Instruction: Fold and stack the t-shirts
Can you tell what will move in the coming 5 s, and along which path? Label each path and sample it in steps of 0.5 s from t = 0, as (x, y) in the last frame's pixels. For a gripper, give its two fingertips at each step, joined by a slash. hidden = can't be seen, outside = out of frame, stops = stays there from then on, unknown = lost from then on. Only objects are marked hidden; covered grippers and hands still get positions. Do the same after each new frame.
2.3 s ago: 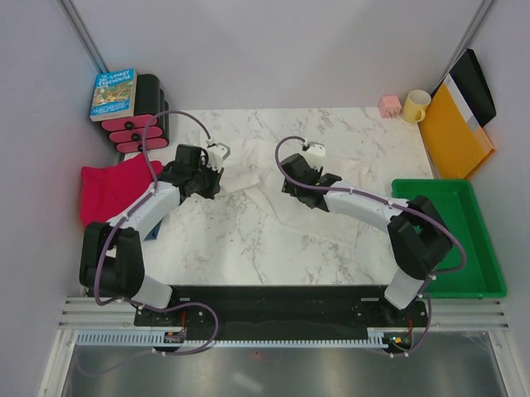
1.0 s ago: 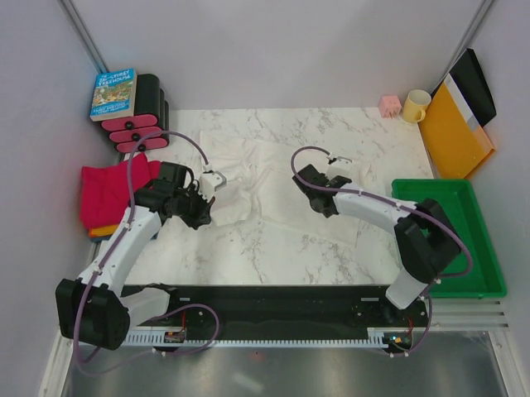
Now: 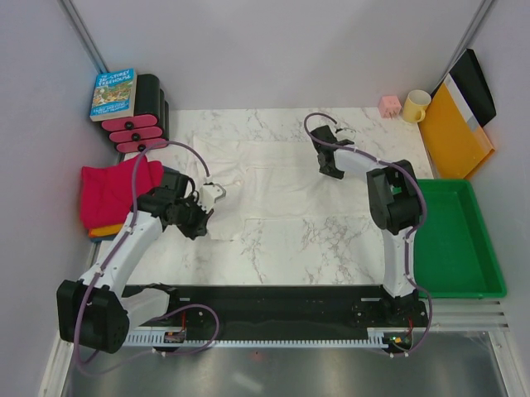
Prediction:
robot's right gripper: (332, 174)/(340, 176) (343, 173)/(356, 180) (365, 215)/(377, 224) (366, 223)/(378, 231) (366, 218)/(378, 226) (367, 218)/(378, 226) (373, 218)/(373, 218) (373, 224)/(384, 233) (365, 211)/(375, 221) (366, 211)/(367, 212) (368, 217)/(369, 219)

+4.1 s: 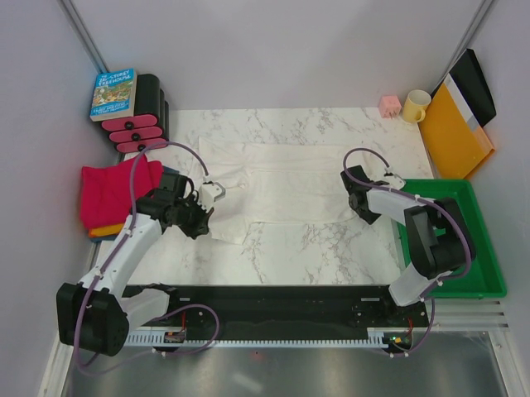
robot's right gripper: (364, 209)/(372, 218) (366, 211)/(366, 211) (368, 218)/(373, 223) (377, 220)/(385, 229) (383, 220)/(391, 229) (385, 209)/(392, 219) (378, 217)/(385, 226) (377, 216)/(383, 225) (380, 222)/(381, 222) (376, 220)/(376, 220) (389, 217)/(389, 217)

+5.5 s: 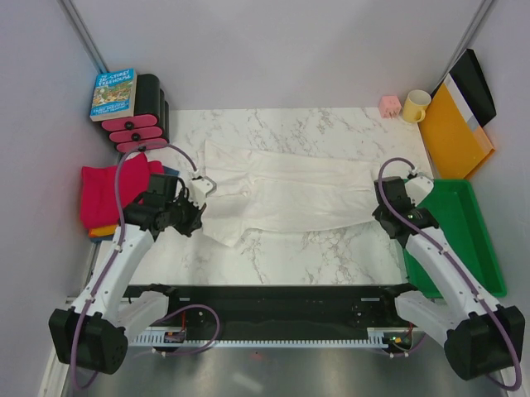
white t-shirt: (287, 193) (286, 181) (284, 177) (284, 176) (285, 175) (284, 176) (278, 182) (268, 202) stops
robot's left gripper: (200, 224)/(200, 224) (204, 178)/(204, 178) (210, 156)/(210, 156) (214, 147)/(214, 147) (194, 137)/(216, 145) (220, 174)/(220, 174) (212, 189)/(212, 189) (196, 216)/(196, 216) (170, 174)/(189, 181) (173, 191)/(191, 195) (175, 200)/(191, 203)
robot's right gripper: (386, 213)/(386, 213) (382, 174)/(382, 174) (382, 165)/(382, 165) (382, 172)/(382, 172) (361, 148)/(372, 155) (340, 174)/(340, 174) (326, 178)/(326, 178) (316, 203)/(316, 203) (279, 170)/(294, 169) (240, 202)/(252, 194) (214, 205)/(224, 196)

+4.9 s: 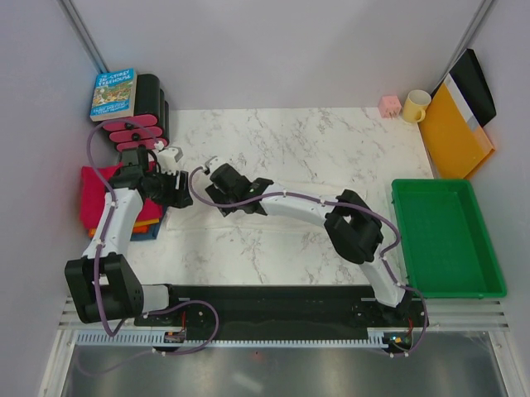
white t-shirt: (267, 204) (267, 204) (267, 204) (267, 204) (267, 203) (267, 202) (267, 201) (270, 203) (268, 207) (261, 211) (259, 219)
robot's left gripper: (175, 198)/(192, 202) (173, 204)/(189, 207) (173, 209)/(188, 212) (174, 211)/(188, 213) (175, 213)/(189, 215) (176, 214)/(191, 216) (184, 195)/(189, 195) (211, 195)/(213, 196) (220, 176)/(221, 177) (267, 168)/(268, 169) (218, 147)/(222, 149)
robot's right gripper: (222, 206)/(233, 197) (211, 205)/(221, 197) (217, 202)/(218, 201) (225, 190)/(225, 190) (236, 173)/(236, 173) (246, 170)/(260, 169) (305, 170)/(305, 170) (312, 193)/(312, 193) (311, 207)/(311, 207) (263, 224)/(263, 224) (279, 228)/(280, 228)

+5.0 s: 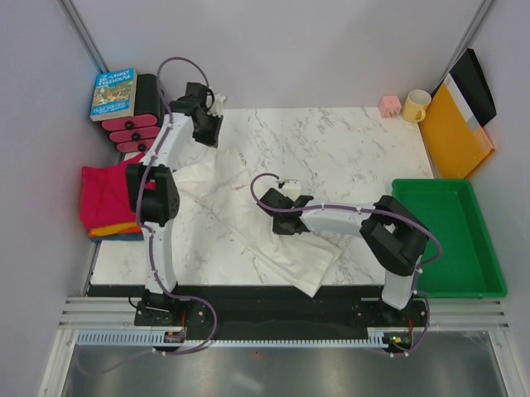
white t-shirt: (259, 220) (259, 223) (263, 218) (267, 218) (268, 218) (269, 218) (273, 211) (285, 194) stops
robot's left gripper: (214, 146)/(218, 147) (213, 179)/(216, 179) (231, 169)/(233, 170) (255, 159)/(262, 163) (186, 142)/(198, 143) (191, 180)/(201, 183) (188, 185)/(198, 188) (190, 187)/(200, 188) (194, 180)/(206, 183) (200, 208)/(212, 213) (168, 188)/(191, 192)
robot's right gripper: (282, 229)/(283, 229) (290, 231)/(291, 231) (288, 242)/(289, 242) (281, 246)/(284, 246) (280, 143)/(280, 143) (281, 158)/(281, 158) (293, 146)/(293, 146) (307, 134)/(307, 134) (302, 122)/(317, 125) (301, 226)/(316, 225) (280, 232)/(301, 229)

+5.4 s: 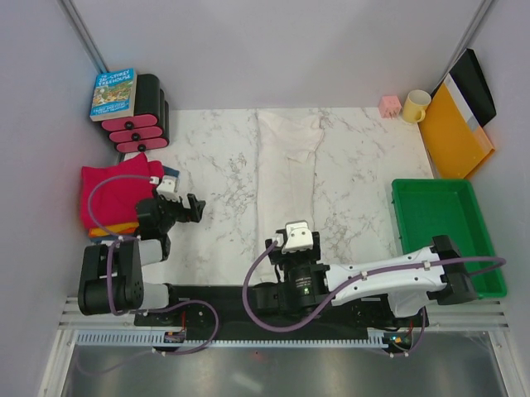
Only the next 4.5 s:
robot's left gripper: (181, 196)/(204, 201) (189, 192)/(213, 201) (187, 187)/(211, 195) (187, 187)/(211, 195) (187, 187)/(211, 195) (187, 187)/(211, 195) (185, 185)/(211, 189) (226, 208)/(253, 203) (246, 250)/(263, 251) (257, 265)/(257, 265)
robot's right gripper: (279, 232)/(303, 228) (326, 188)/(356, 197) (315, 178)/(346, 185) (359, 134)/(391, 145) (357, 109)/(392, 115) (335, 167)/(361, 172) (330, 175)/(359, 179) (328, 184)/(355, 185) (328, 205)/(330, 205) (326, 221)/(326, 221)

